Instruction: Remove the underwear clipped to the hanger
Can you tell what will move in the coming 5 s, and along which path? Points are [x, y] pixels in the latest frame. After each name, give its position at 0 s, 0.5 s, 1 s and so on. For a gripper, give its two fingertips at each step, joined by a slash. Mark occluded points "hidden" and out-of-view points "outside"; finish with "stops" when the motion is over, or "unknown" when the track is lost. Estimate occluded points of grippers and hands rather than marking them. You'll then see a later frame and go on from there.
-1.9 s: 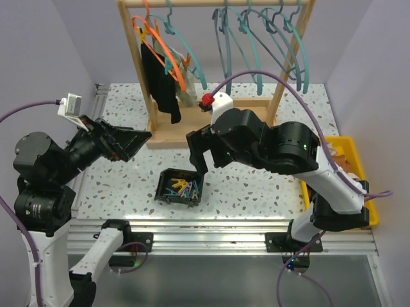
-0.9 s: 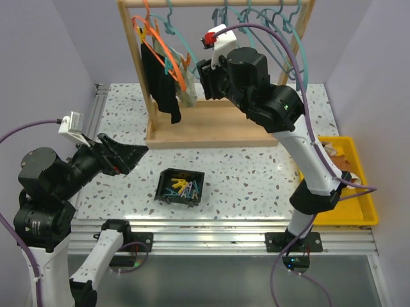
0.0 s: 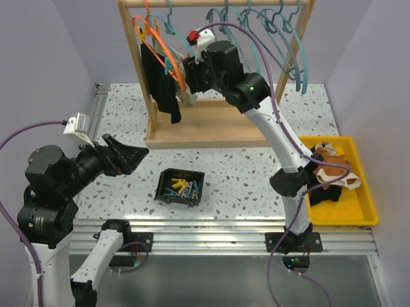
teal hanger: [178, 44] [181, 40] [198, 38] [216, 38] [243, 107] [259, 153] [260, 163] [259, 163] [258, 164] [258, 164] [263, 161]
pale green underwear: [177, 74] [179, 72] [193, 73] [208, 75] [235, 139] [251, 182] [254, 192] stops
orange clothespin: [186, 62] [187, 57] [204, 57] [223, 60] [251, 127] [264, 170] [258, 176] [254, 175] [253, 175] [253, 175] [255, 171]
light orange clothespin: [156, 28] [158, 27] [175, 27] [192, 26] [217, 98] [237, 148] [241, 159] [240, 159] [240, 159] [241, 159] [246, 156]
robot's left gripper: [128, 149]/[147, 148] [129, 148]/[148, 148] [130, 148]/[149, 146] [131, 143]/[150, 141] [139, 135]/[155, 136] [166, 159]/[174, 160] [197, 171]/[203, 172] [222, 180]/[236, 176] [234, 184]/[251, 176] [238, 184]/[254, 175] [233, 194]/[245, 187]
robot's right gripper: [187, 79]/[199, 73] [194, 70]/[197, 68] [204, 56]/[208, 55] [231, 75]/[235, 74] [261, 145]/[264, 143] [281, 191]/[283, 191] [272, 197]/[275, 197] [267, 196]/[269, 196] [266, 198]/[269, 198] [268, 198]/[270, 198] [272, 194]/[275, 195]

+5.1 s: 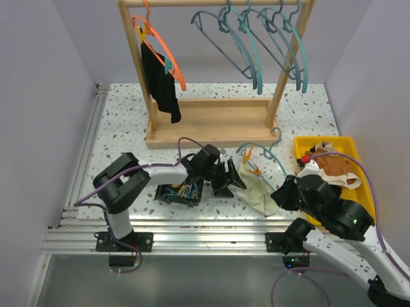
teal hanger: [263, 161] [263, 161] [263, 161] [263, 161] [262, 162] [263, 162] [263, 160] [261, 159] [254, 158] [248, 158] [246, 157]
pale green underwear: [256, 191] [256, 191] [256, 191] [256, 192] [256, 192] [256, 192] [254, 188] [252, 186] [247, 184] [242, 184] [238, 183]
orange clothespin: [255, 170] [255, 171] [255, 170] [254, 171] [254, 173] [252, 170] [197, 176] [183, 186] [182, 189] stops
light orange clothespin: [247, 156] [247, 156] [247, 156] [246, 156] [247, 157] [247, 157] [247, 154] [244, 154] [236, 155] [228, 157] [223, 158]
robot's left gripper: [233, 195]/[245, 188] [246, 179]/[258, 167] [248, 179]/[261, 165] [254, 176]/[261, 168] [253, 180]/[255, 178] [250, 178]/[252, 176] [192, 180]/[194, 179] [179, 195]/[184, 195] [189, 172]/[207, 168] [216, 160]/[235, 162] [213, 154]/[230, 158]
robot's right gripper: [272, 194]/[275, 194] [272, 194]/[275, 195] [272, 195]/[275, 195] [272, 194]/[274, 195] [271, 195]/[274, 195] [271, 195]/[274, 195] [272, 193]/[275, 194] [271, 192]/[274, 192] [267, 192]/[270, 192] [260, 193]/[262, 193] [258, 193]/[261, 193]

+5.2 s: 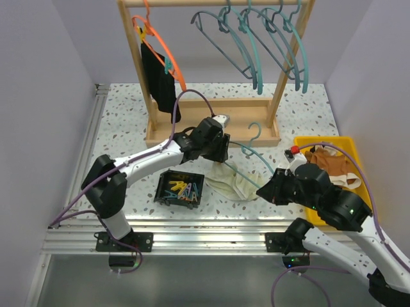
teal hanger: [247, 156] [250, 157] [256, 162] [258, 163] [262, 160] [263, 154] [262, 150] [260, 148] [263, 147] [272, 148] [272, 148]
pale green underwear: [236, 182] [235, 181] [230, 175] [231, 176] [236, 176] [243, 173] [244, 173] [244, 173] [243, 172] [243, 170] [242, 168]
light orange clothespin: [222, 157] [223, 154] [226, 145] [230, 150] [239, 158] [243, 154] [241, 151] [240, 151] [240, 149] [217, 162] [193, 180]
robot's left gripper: [217, 155]/[227, 158] [222, 153]/[223, 153] [224, 144]/[225, 144] [224, 143]/[237, 145] [225, 147]/[242, 145] [226, 155]/[239, 144] [235, 159]/[246, 145] [239, 160]/[246, 148] [242, 156]/[243, 154] [229, 157]/[231, 156] [187, 197]/[189, 197]
robot's right gripper: [257, 191]/[260, 191] [256, 190]/[259, 191] [263, 198]/[264, 200] [263, 197]/[263, 200] [270, 191]/[272, 192] [277, 190]/[279, 190] [275, 185]/[278, 185] [276, 184]/[279, 183] [279, 183]/[281, 182] [285, 186]/[287, 186] [288, 189]/[290, 189]

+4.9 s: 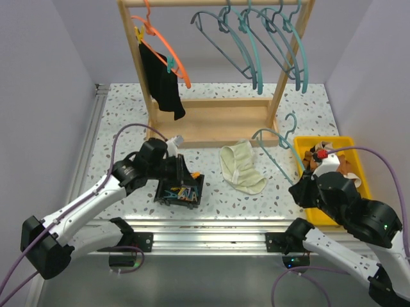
teal hanger: [279, 150] [254, 143] [239, 130] [219, 72] [202, 34] [205, 36] [208, 41] [209, 43] [208, 44] [203, 44] [203, 44]
pale green underwear: [242, 168] [242, 168] [242, 168] [242, 168] [242, 168] [242, 168] [242, 168] [242, 168] [242, 169] [245, 171] [265, 175]
light orange clothespin: [193, 176] [193, 189] stops
robot's left gripper: [194, 185]/[196, 185] [179, 197]/[193, 197] [175, 184]/[195, 185] [171, 173]/[192, 173] [169, 173]/[190, 173] [168, 174]/[189, 174] [169, 173]/[189, 173] [169, 167]/[190, 167] [167, 168]/[188, 168] [162, 172]/[183, 171] [162, 172]/[183, 172]
robot's right gripper: [290, 188]/[293, 188] [273, 181]/[275, 181] [261, 169]/[264, 168] [239, 116]/[242, 115] [218, 72]/[221, 72] [217, 74]/[220, 74] [209, 96]/[234, 91] [232, 182]/[256, 174] [231, 171]/[253, 173] [240, 176]/[241, 176] [277, 168]/[278, 169]

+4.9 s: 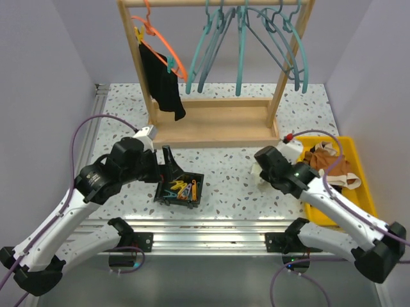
pale green underwear: [265, 175] hidden [325, 189] [322, 191] [323, 188] [327, 189] stops
orange hanger: [161, 44] [161, 44] [161, 44] [161, 44] [161, 44] [161, 44] [161, 44] [161, 44] [159, 45] [152, 47] [151, 47]
black underwear: [162, 82] [162, 82] [162, 82] [162, 82] [162, 82] [162, 82] [162, 82] [162, 82] [161, 82] [159, 79] [162, 74]
yellow clothespin: [140, 35] [140, 35] [140, 35] [140, 35] [140, 35] [140, 35] [140, 35] [140, 35] [140, 33] [152, 33] [157, 30]
teal clothespin: [170, 65] [170, 65] [170, 65] [170, 65] [170, 65] [170, 65] [170, 65] [170, 65] hidden [160, 65] hidden
robot's left gripper: [162, 172]/[183, 172] [168, 171]/[187, 171] [173, 170]/[192, 171] [173, 170]/[192, 170] [169, 167]/[189, 168] [133, 137]/[156, 132] [162, 89]/[188, 81] [169, 78]/[195, 68] [167, 77]/[191, 68] [154, 73]/[164, 70] [150, 78]/[165, 77]
robot's right gripper: [268, 171]/[269, 171] [318, 163]/[319, 164] [334, 192]/[334, 193] [320, 196]/[324, 200] [324, 154]/[340, 174] [279, 158]/[297, 171] [257, 189]/[274, 191] [257, 195]/[275, 196] stops

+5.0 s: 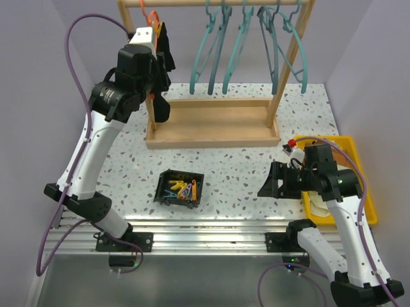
orange hanger: [151, 47] [151, 47] [144, 40] [141, 42] [145, 79] [170, 147] [192, 162] [203, 168] [203, 166] [202, 163] [200, 162]
black underwear: [162, 74] [161, 77] [152, 70] [152, 76] [158, 112] [176, 171] [187, 178] [192, 180] stops
yellow clothespin: [158, 29] [156, 34] [152, 24] [153, 28] [164, 67] [197, 136] [223, 155] [234, 168] hidden hidden hidden
teal clothespin: hidden [154, 67] [144, 61] [138, 71] [138, 114] [158, 170] [180, 178] [193, 185] [194, 182] [193, 179] [192, 178]
robot's left gripper: [151, 78]/[165, 77] [149, 79]/[153, 79] [138, 65]/[141, 65] [136, 72]/[140, 72] [127, 119]/[130, 120] [149, 175]/[151, 176] [171, 181]/[172, 182] [185, 187]/[187, 188] [187, 184]/[189, 184] [184, 181]/[186, 182] [181, 178]/[183, 179]
robot's right gripper: [259, 194]/[273, 195] [261, 194]/[270, 195] [261, 193]/[270, 194] [260, 193]/[269, 195] [253, 188]/[270, 191] [249, 188]/[263, 192] [246, 188]/[256, 194] [219, 188]/[232, 194] [198, 181]/[211, 184] [192, 176]/[208, 184] [196, 178]/[211, 187]

